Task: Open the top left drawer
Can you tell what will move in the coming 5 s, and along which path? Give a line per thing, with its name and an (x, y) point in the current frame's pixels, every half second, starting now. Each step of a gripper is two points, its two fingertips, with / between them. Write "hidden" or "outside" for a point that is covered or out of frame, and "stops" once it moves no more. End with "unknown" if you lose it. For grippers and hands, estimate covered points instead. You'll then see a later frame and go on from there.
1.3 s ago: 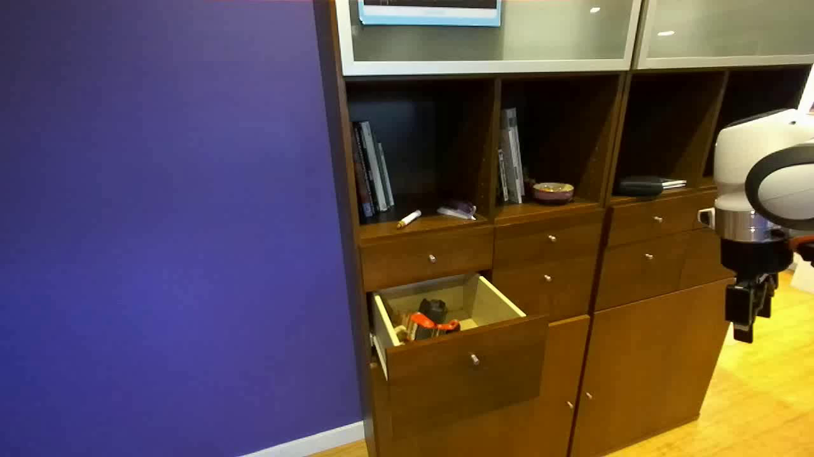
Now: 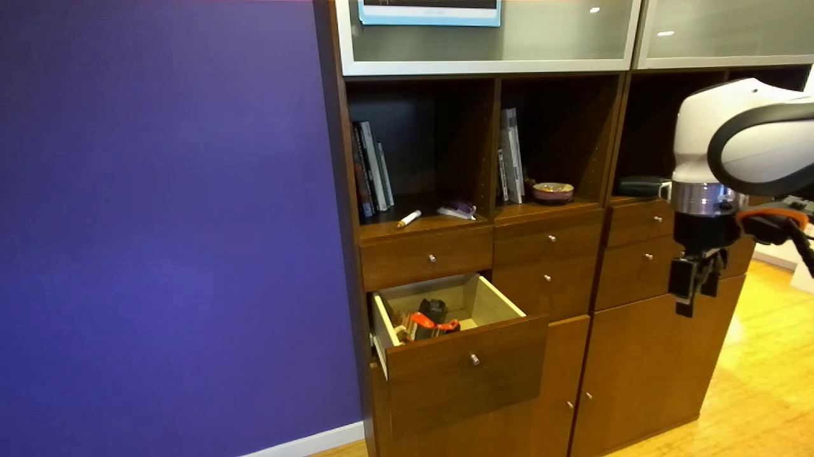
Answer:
gripper: (710, 294)/(686, 313) (634, 274)/(596, 284) (552, 267)/(514, 273) (508, 269)/(470, 274) (508, 266)/(470, 272) (491, 266)/(454, 270) (474, 260)/(439, 265) (462, 259)/(428, 264) (448, 264)/(428, 268) (443, 259)/(424, 262) (437, 259)/(427, 261)

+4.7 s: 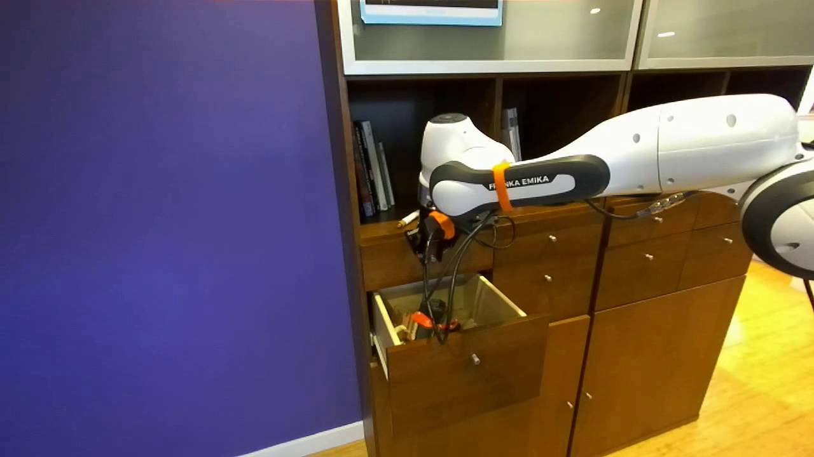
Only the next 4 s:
shallow brown wooden drawer with metal knob: (427, 256) (427, 256) (431, 261) (437, 268) (448, 279) (457, 288) stops
gripper: (439, 258)/(424, 261) (437, 259)/(432, 260) (441, 263)/(436, 264) (450, 273)/(445, 274) (465, 289)/(459, 290) (480, 305)/(473, 306) (484, 305)/(469, 308) (497, 278)/(457, 284) (521, 227)/(475, 230)

